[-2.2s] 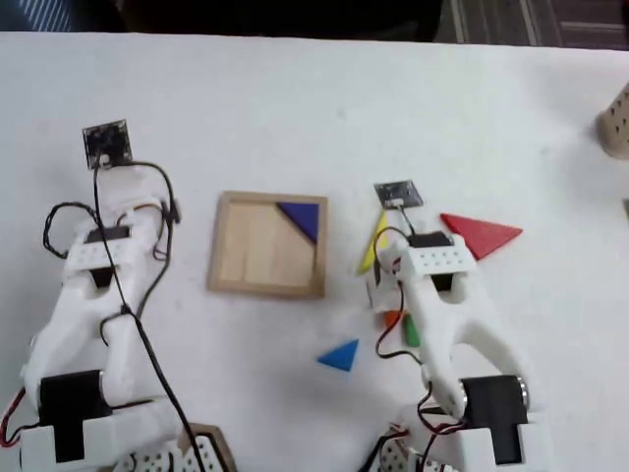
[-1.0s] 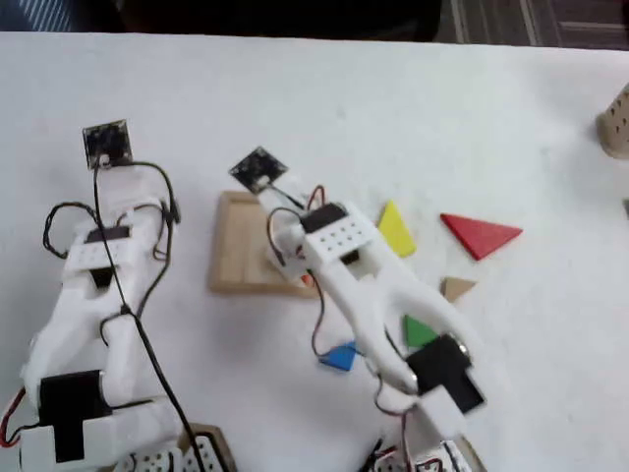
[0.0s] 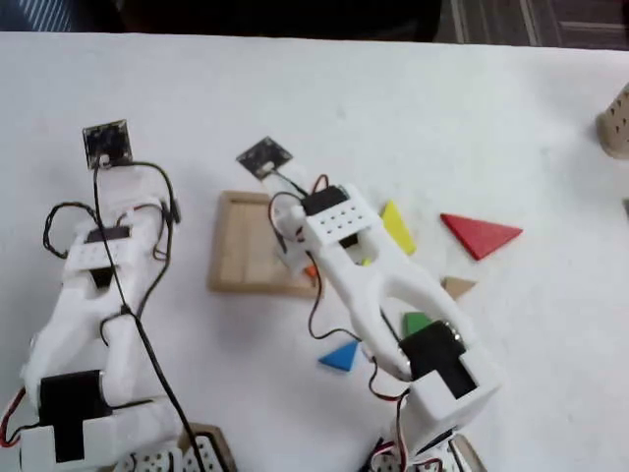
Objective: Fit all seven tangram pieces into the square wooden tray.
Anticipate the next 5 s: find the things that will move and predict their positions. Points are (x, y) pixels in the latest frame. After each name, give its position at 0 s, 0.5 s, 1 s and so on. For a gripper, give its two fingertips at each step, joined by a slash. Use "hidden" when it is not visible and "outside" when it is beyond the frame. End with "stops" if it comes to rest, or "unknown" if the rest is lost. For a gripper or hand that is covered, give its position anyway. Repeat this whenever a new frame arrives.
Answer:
orange parallelogram: (302, 255) (299, 252) (293, 256) (287, 257) (281, 258) (278, 253) (276, 251) hidden hidden (253, 218) (250, 214)
left gripper: (138, 228)/(149, 226) (138, 228)/(149, 226) (138, 228)/(149, 226) (138, 228)/(149, 226) (138, 228)/(149, 226) (138, 228)/(149, 226) (186, 243)/(198, 244) (254, 260)/(265, 263) (261, 251)/(272, 254) (226, 238)/(237, 240) (224, 239)/(236, 241)
right gripper: (294, 269)/(318, 250) (305, 251)/(331, 235) (300, 262)/(322, 247) (292, 270)/(314, 256) (285, 279)/(306, 265) (287, 276)/(309, 260) (336, 243)/(363, 233) (371, 216)/(401, 211) stops

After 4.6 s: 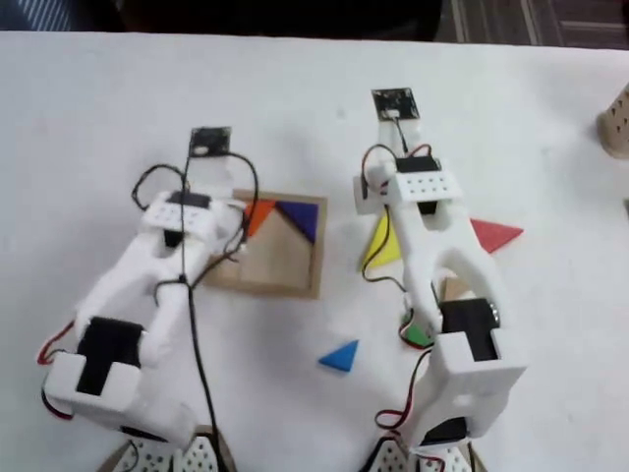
orange parallelogram: (253, 218) (250, 213) (251, 203) (256, 203) hidden hidden hidden hidden hidden hidden (254, 233)
left gripper: (217, 236)/(229, 237) (226, 240)/(238, 242) (231, 227)/(243, 229) (220, 206)/(232, 208) (242, 199)/(254, 201) (252, 203)/(263, 205) (255, 217)/(267, 221) (256, 215)/(268, 218) (257, 204)/(269, 206) (244, 215)/(256, 217) (208, 208)/(220, 209)

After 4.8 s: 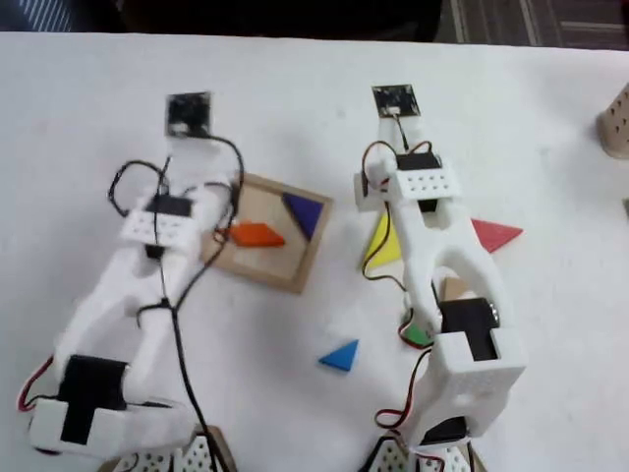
orange parallelogram: (254, 234) (256, 232) (259, 229) (265, 225) hidden hidden (272, 206) (273, 197) (271, 193) (269, 206) (266, 217)
square wooden tray: (269, 232) (269, 232) (269, 232) (269, 232) (269, 232) (269, 232) (269, 232) (273, 224) (272, 225) (270, 240) (268, 252)
purple triangle: (306, 211) (306, 211) (306, 211) (306, 211) (306, 211) (306, 211) (306, 211) (310, 206) (309, 206) (308, 217) (307, 225)
left gripper: (202, 204)/(214, 205) (216, 214)/(228, 215) (230, 219)/(241, 221) (244, 215)/(255, 217) (260, 236)/(271, 239) (265, 219)/(277, 222) (253, 215)/(264, 218) (255, 211)/(266, 214) (247, 233)/(258, 236) (244, 246)/(256, 249) (233, 255)/(245, 258)
right gripper: (371, 210)/(401, 206) (379, 209)/(409, 207) stops

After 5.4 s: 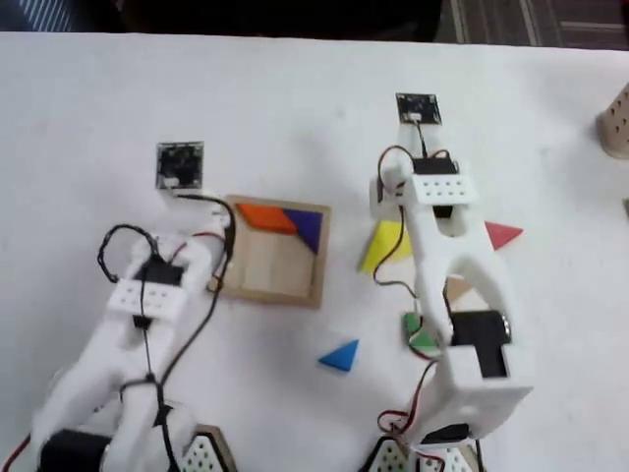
green square: (423, 329) (423, 329) (423, 329) (423, 329) hidden hidden hidden hidden hidden hidden (510, 313)
left gripper: (195, 254)/(206, 255) (169, 224)/(181, 223) (169, 222)/(181, 221) (169, 222)/(181, 221) (169, 222)/(181, 221) (169, 222)/(181, 221) (169, 222)/(181, 221) (169, 222)/(181, 221) (169, 222)/(181, 221) (169, 222)/(181, 221) (144, 216)/(155, 214)
right gripper: (383, 218)/(415, 217) (423, 267)/(461, 269) (428, 329)/(471, 327) (401, 337)/(448, 332) (406, 330)/(450, 327) (416, 321)/(456, 319) (437, 315)/(475, 318) (465, 312)/(503, 320) (480, 311)/(520, 322) (445, 316)/(493, 324) (372, 353)/(410, 332)

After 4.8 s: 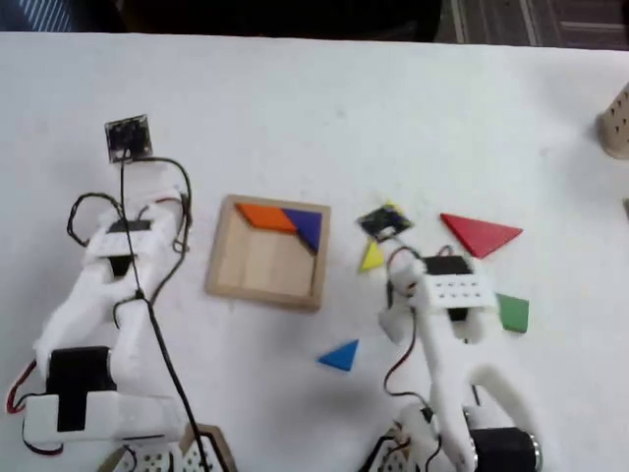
small blue triangle: (341, 357) (341, 357) hidden hidden (345, 352) hidden (345, 351) (345, 351) (345, 351) (345, 351) (354, 329)
left gripper: (155, 222)/(167, 220) (126, 206)/(138, 204) stops
right gripper: (391, 338)/(433, 323) (344, 375)/(375, 346) (346, 395)/(365, 357) (347, 382)/(365, 347) (354, 373)/(373, 341) (349, 370)/(369, 340) (355, 359)/(375, 333) (354, 361)/(375, 335) (352, 370)/(372, 342) (350, 371)/(368, 344) (355, 350)/(375, 326)

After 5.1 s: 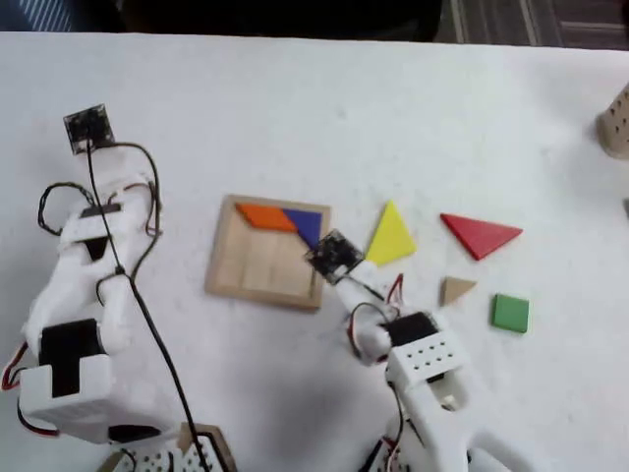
small blue triangle: (357, 324) (356, 318) (356, 318) (356, 318) (356, 318) (356, 318) (356, 318) (356, 318) (359, 323) (366, 335) (366, 336)
right gripper: (356, 345)/(377, 322) (372, 332)/(398, 313) (379, 327)/(406, 312) (390, 325)/(418, 313) (403, 317)/(435, 311) (399, 302)/(433, 302) (380, 297)/(416, 298) (353, 307)/(389, 304) (347, 318)/(382, 311) (347, 334)/(380, 322) (353, 341)/(378, 330)

